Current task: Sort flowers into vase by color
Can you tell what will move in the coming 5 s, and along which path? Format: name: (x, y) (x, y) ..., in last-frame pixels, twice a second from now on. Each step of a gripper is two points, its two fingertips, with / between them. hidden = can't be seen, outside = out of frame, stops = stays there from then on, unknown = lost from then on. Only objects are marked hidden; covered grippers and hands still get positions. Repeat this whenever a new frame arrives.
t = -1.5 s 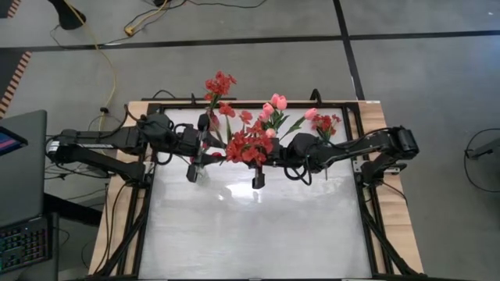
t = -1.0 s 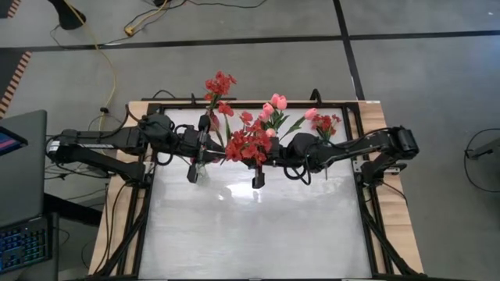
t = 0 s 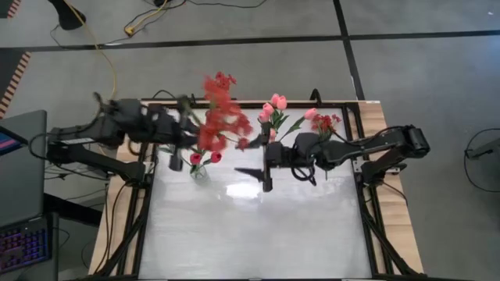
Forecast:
red flower bunch: (221, 124) (198, 89) (176, 54) (177, 53) (184, 61) (190, 68) (194, 70) (197, 74) (200, 82) (203, 90) (204, 91)
robot's left gripper: (216, 136)/(216, 136) (195, 91)/(195, 91) (184, 72)/(185, 72) (186, 85)/(186, 85) (201, 90)/(201, 90) (202, 91)/(202, 91) (204, 94)/(204, 94) (206, 98)/(206, 98) (201, 106)/(201, 106) (205, 113)/(205, 114) (205, 113)/(206, 114)
robot's right gripper: (235, 168)/(235, 147) (244, 204)/(241, 184) (258, 215)/(258, 196) (287, 197)/(290, 179) (290, 196)/(293, 178) (293, 203)/(295, 185) (293, 203)/(295, 185) (293, 202)/(295, 184) (293, 202)/(295, 184) (291, 197)/(293, 179) (291, 197)/(293, 180)

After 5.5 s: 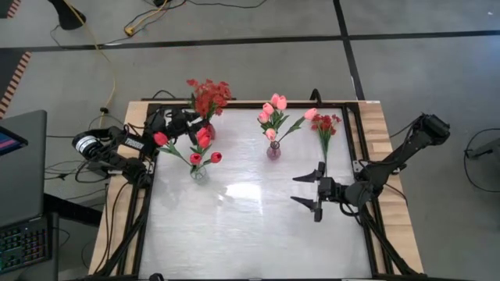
red flower bunch: (325, 134) (325, 134) (325, 134) (325, 134) (325, 134) (325, 134) (325, 134) (325, 112) (325, 84) (325, 56) (265, 76)
robot's left gripper: (205, 113)/(208, 119) (205, 114)/(210, 122) (200, 116)/(205, 125) (185, 117)/(192, 124) (184, 119)/(190, 125) (183, 121)/(189, 126) (183, 122)/(189, 128) (180, 120)/(186, 126) (178, 121)/(180, 129) (171, 113)/(172, 122) (175, 109)/(174, 119)
robot's right gripper: (291, 197)/(293, 180) (291, 198)/(293, 180) (289, 187)/(293, 172) (303, 169)/(314, 160) (320, 156)/(333, 152) (322, 152)/(335, 150) (321, 157)/(330, 155) (325, 153)/(327, 152) (330, 123)/(332, 122) (334, 90)/(335, 89) (281, 102)/(282, 101)

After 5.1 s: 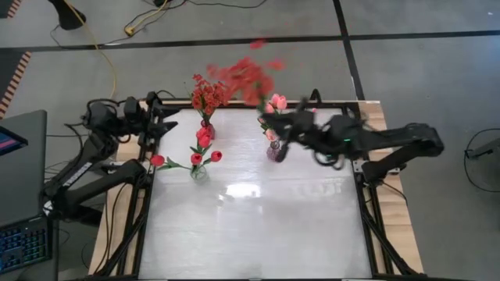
red flower bunch: (250, 83) (205, 85) (194, 94) (194, 95) (194, 95) (193, 96) (193, 97) (189, 95) (174, 84) (165, 84) (171, 88)
robot's left gripper: (179, 110)/(177, 121) (197, 111)/(194, 123) (206, 105)/(204, 117) (209, 106)/(208, 118) (211, 108)/(209, 120) (215, 110)/(213, 120) (214, 113)/(214, 116) (214, 112)/(213, 113) (197, 99)/(197, 99) (185, 98)/(185, 99) (188, 102)/(188, 102)
robot's right gripper: (265, 111)/(266, 110) (223, 115)/(224, 114) (213, 119)/(213, 117) (213, 120)/(213, 119) (213, 120)/(213, 119) (213, 120)/(213, 119) (213, 121)/(213, 119) (214, 123)/(215, 111) (229, 124)/(231, 106) (242, 142)/(244, 123) (258, 167)/(262, 147)

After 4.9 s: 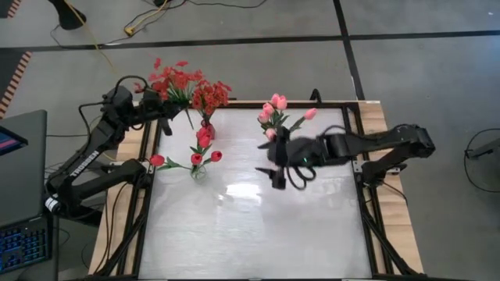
red flower bunch: (170, 87) (173, 88) (174, 90) (172, 91) (171, 93) (175, 92) (177, 93) (180, 94) (190, 97) (196, 103) (197, 104)
robot's left gripper: (188, 101)/(188, 102) (190, 105)/(190, 105) (190, 102)/(190, 103) (188, 103)/(188, 103) (186, 101)/(186, 102) (193, 101)/(193, 101) (194, 103)/(194, 103) (194, 103)/(194, 103) (199, 106)/(199, 107) (204, 113)/(206, 115) (204, 117)/(208, 124)
robot's right gripper: (255, 165)/(257, 145) (274, 182)/(278, 163) (292, 183)/(298, 163) (293, 179)/(301, 160) (291, 172)/(299, 155) (287, 167)/(296, 150) (288, 172)/(296, 154) stops

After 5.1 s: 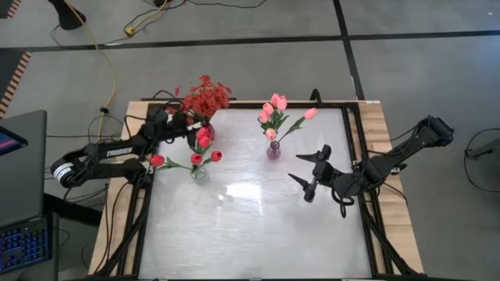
robot's left gripper: (204, 119)/(208, 126) (196, 122)/(201, 131) (193, 127)/(196, 134) (180, 131)/(184, 138) (184, 130)/(187, 139) (186, 133)/(189, 143) (191, 138)/(194, 149) (191, 138)/(194, 149) (192, 138)/(196, 150) (188, 132)/(194, 141) (190, 136)/(195, 147)
robot's right gripper: (289, 174)/(296, 156) (288, 174)/(296, 156) (286, 167)/(295, 150) (291, 159)/(299, 144) (302, 156)/(310, 142) (312, 154)/(315, 146) (315, 154)/(315, 153) (313, 152)/(313, 152) (309, 153)/(310, 153) stops

